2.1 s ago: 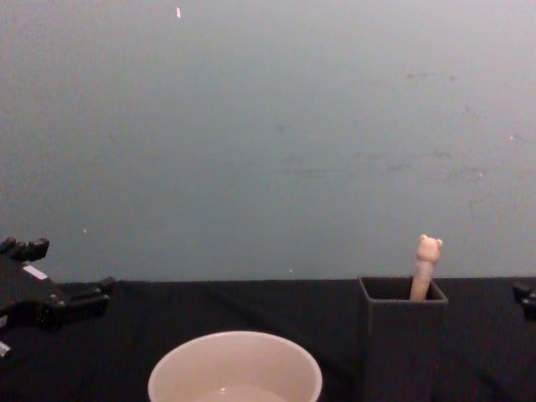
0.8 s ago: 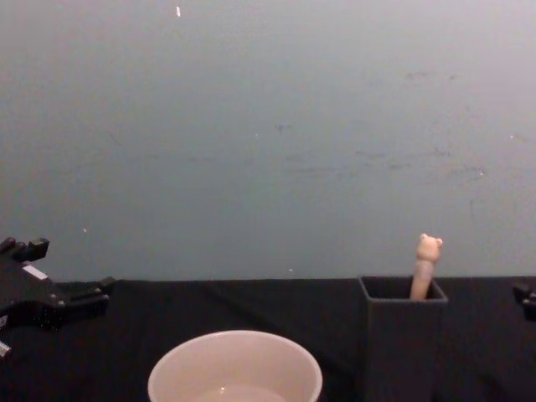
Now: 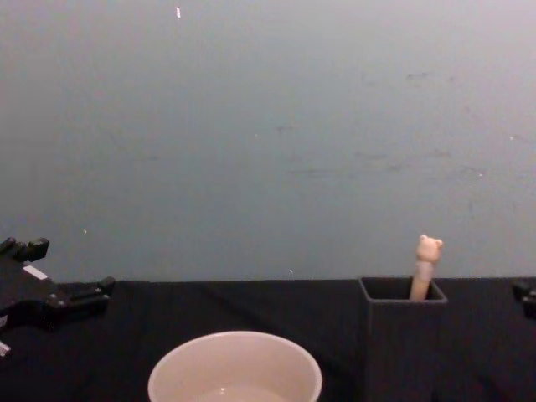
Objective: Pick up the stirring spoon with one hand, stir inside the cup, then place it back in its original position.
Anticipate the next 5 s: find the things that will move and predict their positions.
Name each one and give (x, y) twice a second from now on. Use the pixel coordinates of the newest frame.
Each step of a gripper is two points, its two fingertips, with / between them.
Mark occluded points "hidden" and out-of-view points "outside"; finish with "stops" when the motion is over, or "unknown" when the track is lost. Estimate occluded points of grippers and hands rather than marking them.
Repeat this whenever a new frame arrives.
metal spoon with pink bear handle: (410, 328) (410, 328) (410, 328) (410, 328) (410, 328) (410, 328) (409, 315) (407, 299) (406, 283) (406, 199) (369, 170)
robot's right gripper: (523, 290)/outside (498, 256)/outside (438, 258)/(489, 241) (401, 262)/(451, 249) (387, 261)/(435, 249) (390, 260)/(433, 249) (403, 256)/(423, 251) (410, 255)/(420, 253) (408, 205)/(419, 202) (418, 120)/(428, 118) (378, 83)/(388, 82)

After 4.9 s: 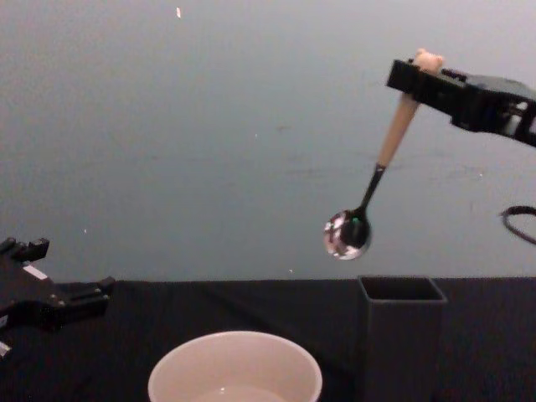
metal spoon with pink bear handle: (386, 157) (301, 221) (261, 280) (241, 318) (242, 331) (263, 331) (272, 339) (244, 345) (226, 322) (250, 314) (263, 324)
robot's right gripper: (397, 76)/(408, 75) (306, 140)/(316, 136) (255, 209)/(265, 201) (229, 253)/(239, 242) (227, 270)/(237, 259) (255, 271)/(264, 260) (273, 273)/(282, 261) (237, 278)/(247, 265) (217, 258)/(227, 247) (242, 251)/(252, 240) (261, 254)/(270, 243)

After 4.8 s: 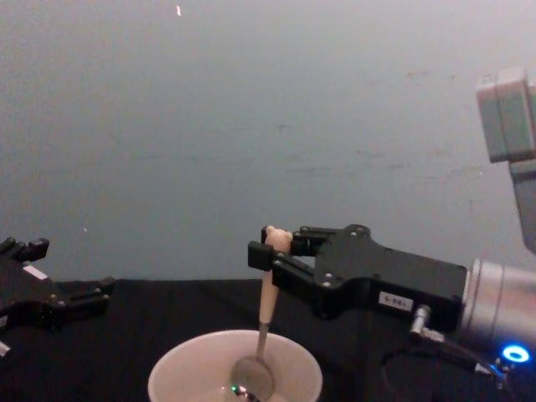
metal spoon with pink bear handle: (265, 315) (260, 338) (241, 330) (232, 321) (257, 319) (272, 319) (250, 327) (228, 336) (251, 320) (271, 326) (259, 346)
robot's right gripper: (257, 251)/(266, 240) (250, 271)/(259, 259) (210, 272)/(221, 259) (220, 257)/(231, 246) (248, 252)/(258, 241) (272, 255)/(281, 244) (249, 276)/(258, 262) (217, 268)/(228, 256) (242, 252)/(253, 242) (266, 256)/(276, 245) (252, 277)/(261, 264)

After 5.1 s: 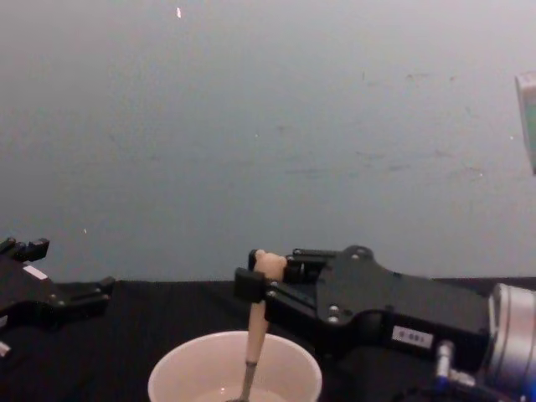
metal spoon with pink bear handle: (253, 349) (232, 332) (243, 316) (252, 311) (274, 253) (315, 189) (381, 161) (426, 180) (429, 215) (417, 263) (407, 303)
robot's right gripper: (244, 279)/(254, 266) (217, 270)/(228, 258) (230, 250)/(241, 240) (244, 247)/(255, 237) (264, 188)/(275, 178) (316, 110)/(327, 102) (397, 77)/(406, 70) (438, 110)/(446, 102) (432, 142)/(440, 134) (410, 202)/(419, 194) (399, 237)/(408, 230)

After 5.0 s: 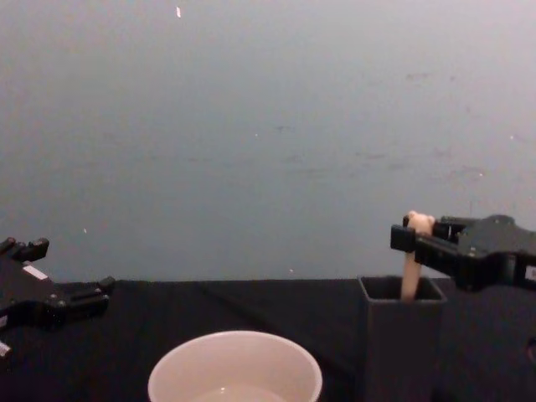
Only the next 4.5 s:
metal spoon with pink bear handle: (407, 303) (407, 321) (407, 326) (402, 330) (420, 329) (412, 327) stops
robot's right gripper: (399, 237)/(408, 230) (397, 256)/(407, 249) (398, 260)/(407, 253) (387, 265)/(411, 246) (380, 272)/(421, 240) (384, 248)/(425, 220) (461, 159)/(522, 145) (454, 258)/(515, 245) (443, 281)/(502, 266) (443, 279)/(502, 264)

